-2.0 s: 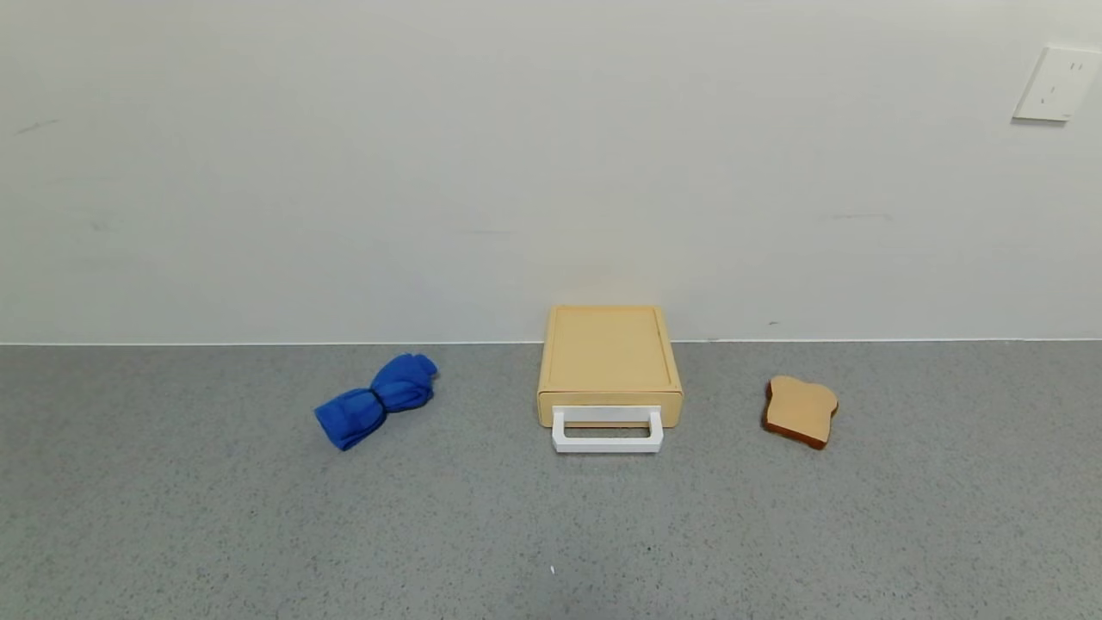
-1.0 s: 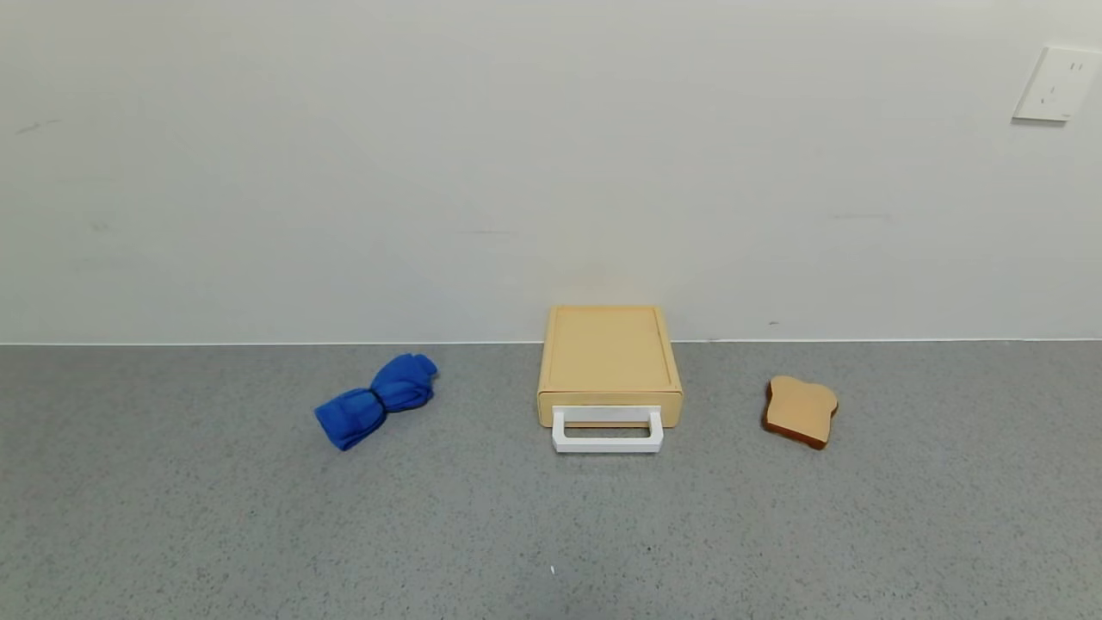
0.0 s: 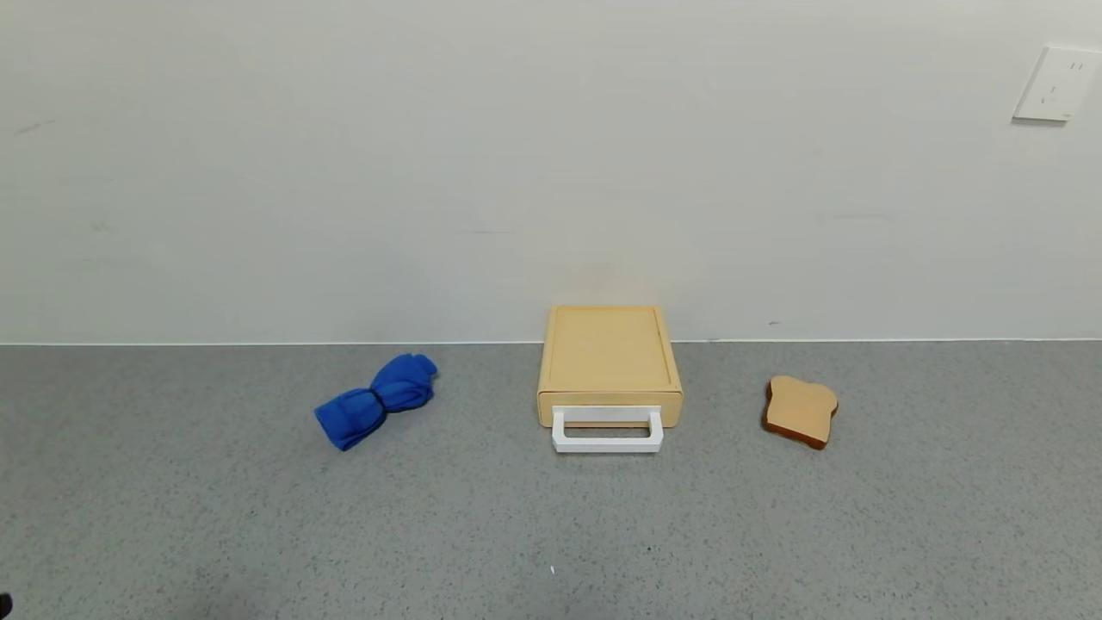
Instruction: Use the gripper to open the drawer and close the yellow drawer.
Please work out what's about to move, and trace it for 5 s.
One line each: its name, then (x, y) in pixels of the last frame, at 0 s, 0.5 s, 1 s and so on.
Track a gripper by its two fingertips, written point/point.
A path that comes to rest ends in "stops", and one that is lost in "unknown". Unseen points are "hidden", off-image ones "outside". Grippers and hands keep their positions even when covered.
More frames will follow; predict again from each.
robot's left gripper: (39, 604)/outside (236, 473)/(312, 552) (410, 414)/(486, 467) (490, 421)/(575, 444) (519, 437)/(600, 441) (528, 426)/(603, 424) (533, 428)/(606, 426) (528, 427)/(598, 424) (527, 429)/(596, 427) (525, 440)/(594, 439) (519, 461)/(591, 463)

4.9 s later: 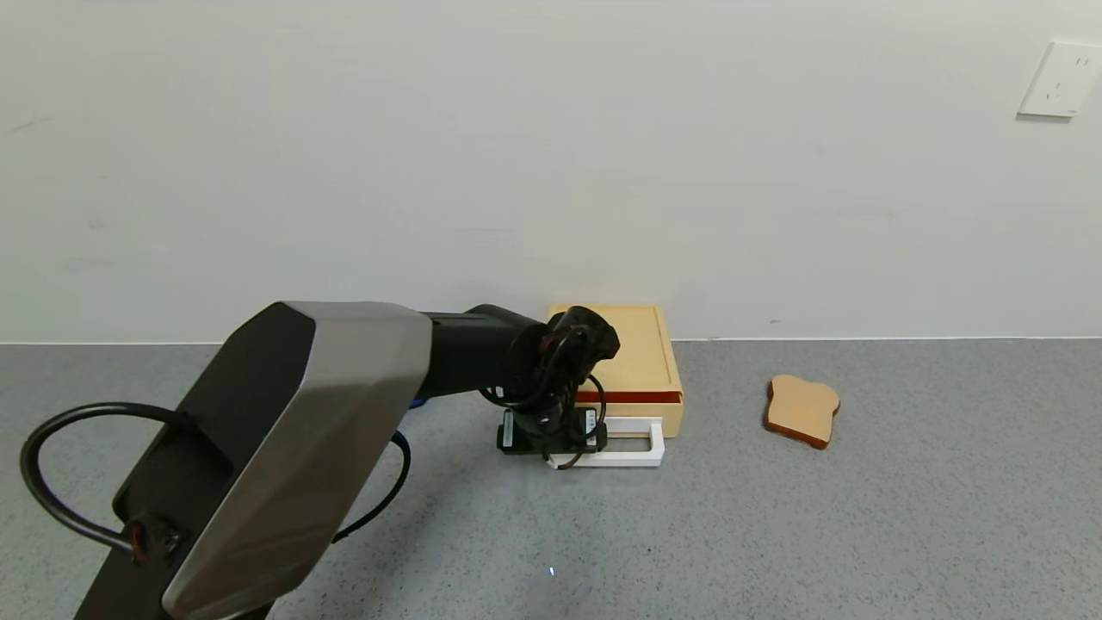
yellow drawer with white handle: (610, 389) (612, 412) (614, 436) (615, 449) (615, 451) (615, 451) (615, 454) (616, 469) stops
robot's left gripper: (522, 455)/(593, 455) (518, 481)/(594, 485) (512, 510)/(594, 513) (504, 529)/(591, 532) (510, 518)/(595, 518) (510, 527)/(594, 527) (509, 542)/(594, 541) (506, 557)/(594, 557) (504, 563)/(593, 562) (503, 554)/(595, 551) (489, 496)/(592, 489)

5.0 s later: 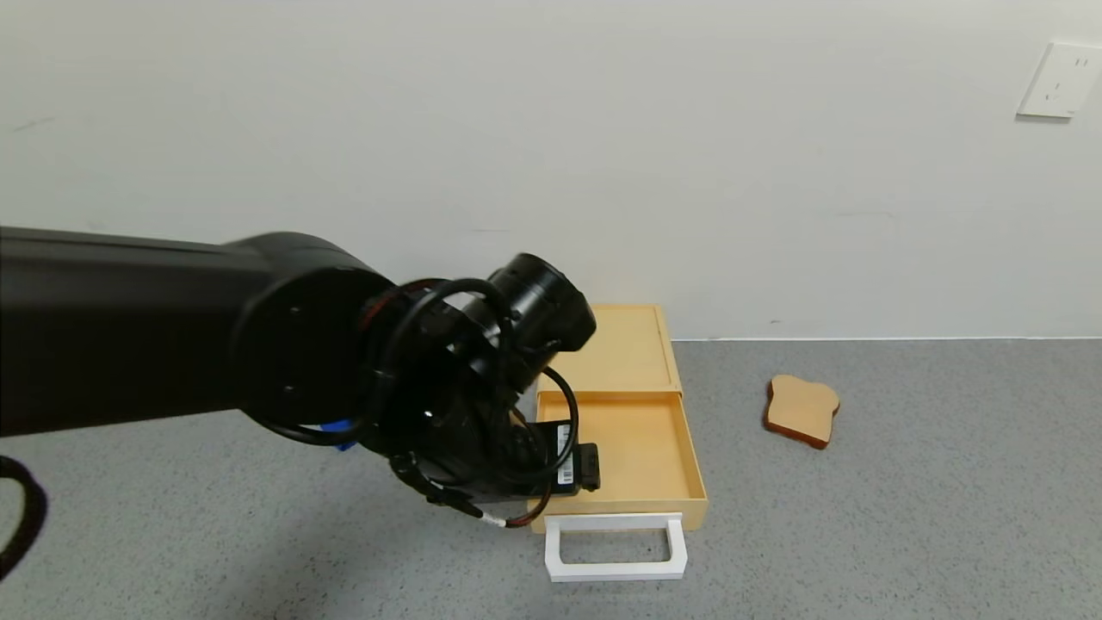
robot's left gripper: (489, 496)/(592, 489) (431, 418)/(532, 418) (390, 358)/(462, 368) (375, 372)/(445, 385) (375, 372)/(446, 385) (382, 366)/(454, 378) (401, 386)/(492, 382) (463, 430)/(576, 421) (516, 475)/(621, 464) (539, 516)/(639, 507) (553, 541)/(648, 535)

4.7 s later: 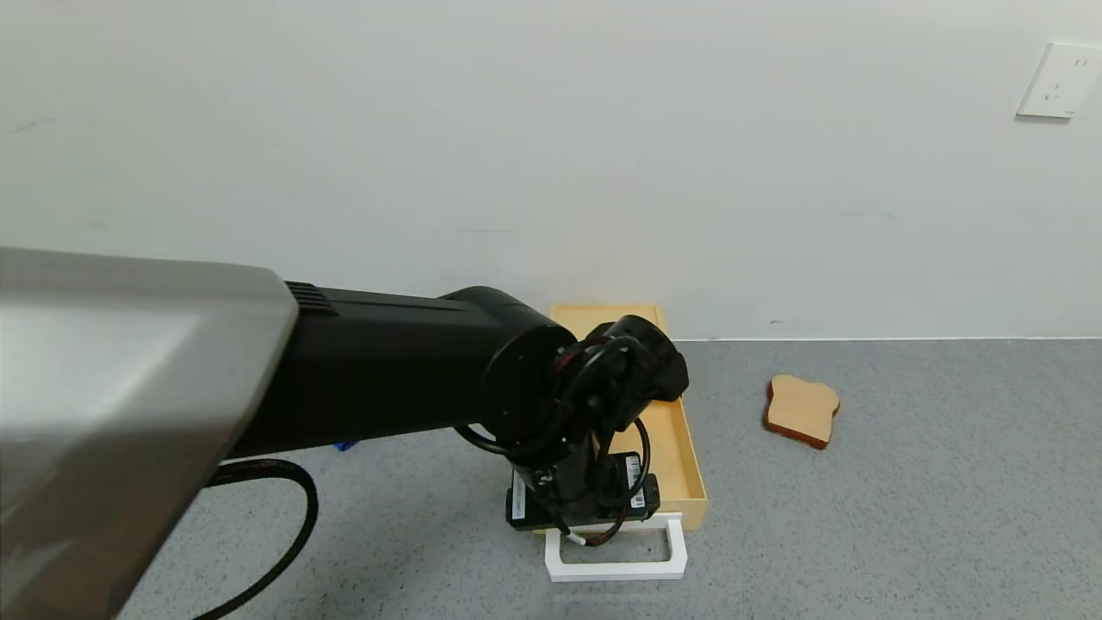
robot's left gripper: (543, 525)/(640, 517) (558, 541)/(652, 534) (556, 541)/(648, 538) (533, 542)/(625, 540) (524, 548)/(616, 548) (530, 550)/(622, 550) (578, 532)/(675, 533) (617, 549)/(712, 555) (610, 534)/(700, 534) (604, 529)/(691, 530) (597, 516)/(682, 520)

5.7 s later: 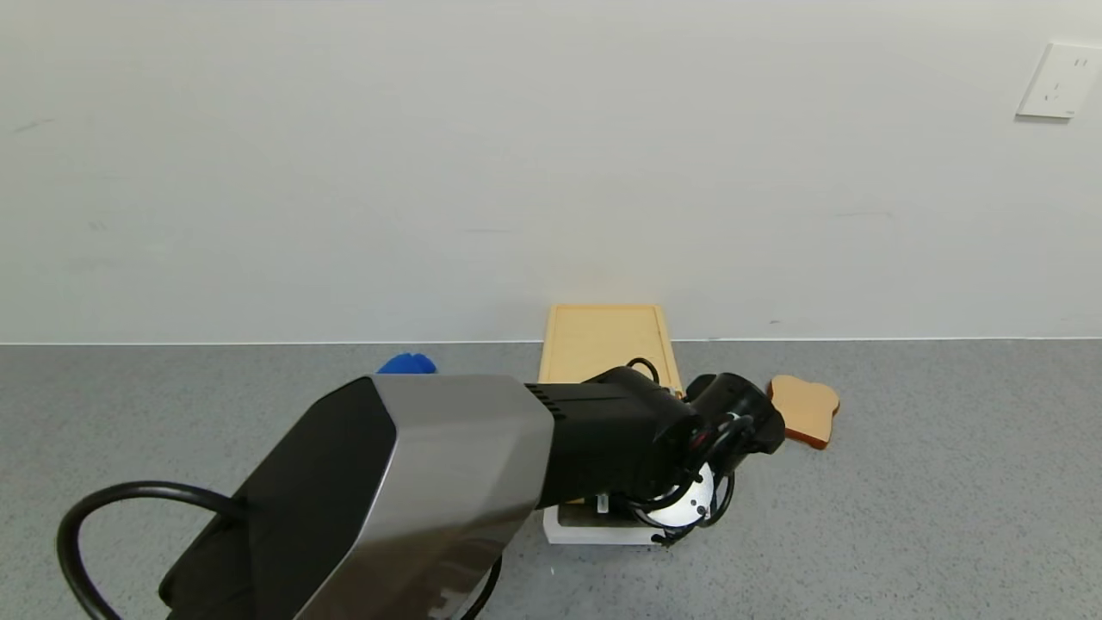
yellow drawer with white handle: (613, 448) (613, 426) (611, 403) (610, 386) stops
robot's left gripper: (601, 498)/(684, 504) (603, 473)/(682, 480) (605, 443)/(680, 450) (601, 422)/(673, 430) (600, 412)/(671, 420) (598, 410)/(668, 418) (590, 393)/(668, 404) (539, 339)/(639, 352) (455, 307)/(557, 313) (314, 330)/(406, 356) (107, 398)/(209, 448)

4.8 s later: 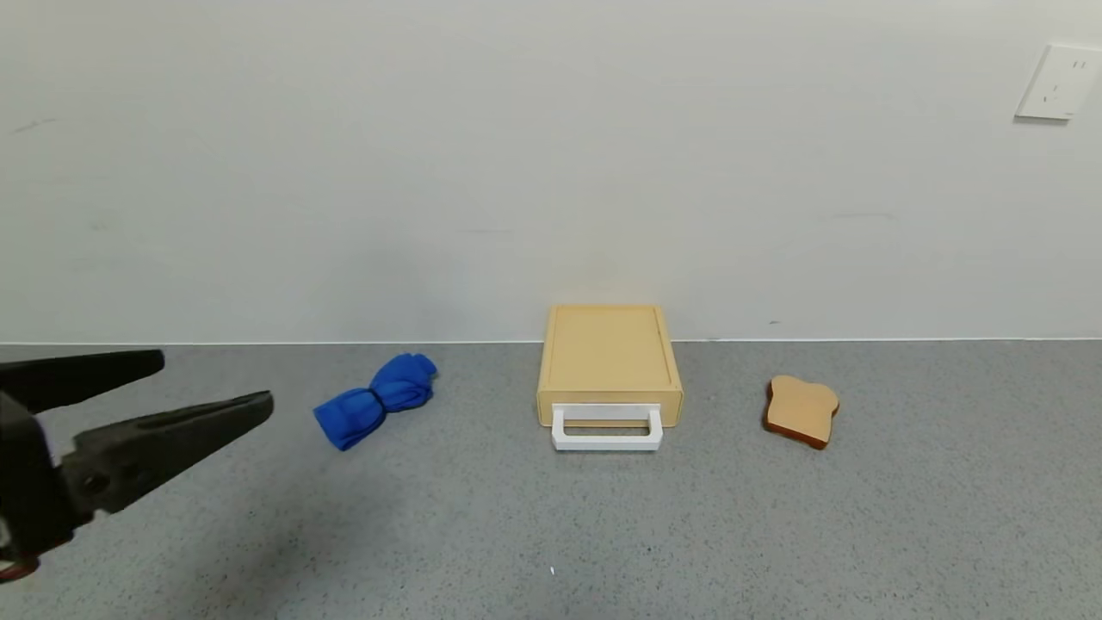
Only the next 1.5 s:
robot's left gripper: (195, 364)/(292, 405) outside/(71, 531) outside outside

